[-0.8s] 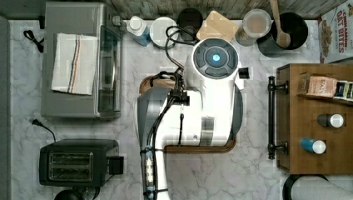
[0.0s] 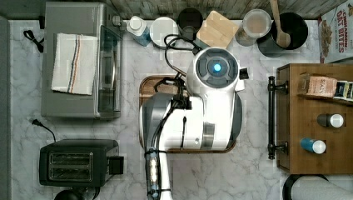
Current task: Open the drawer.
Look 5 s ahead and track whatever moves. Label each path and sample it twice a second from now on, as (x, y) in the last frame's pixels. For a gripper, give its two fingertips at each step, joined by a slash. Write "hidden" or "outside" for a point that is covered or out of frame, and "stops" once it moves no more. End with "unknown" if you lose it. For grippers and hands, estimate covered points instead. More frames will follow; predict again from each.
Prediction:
gripper: (209, 101)/(185, 85) (223, 101)/(196, 95) (256, 100)/(228, 96) (287, 105)/(259, 102) (285, 113)/(259, 111) (280, 109)/(255, 111) (284, 112)/(259, 112) (284, 110)/(260, 108) (281, 109)/(256, 105) (278, 114)/(255, 110) (275, 118)/(252, 114)

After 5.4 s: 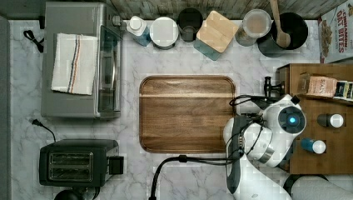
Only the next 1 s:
wooden drawer with black handle: (311, 118) (295, 118) (286, 118)
gripper: (271, 119)/(248, 117) (260, 114)/(238, 111) (234, 113)/(213, 108)

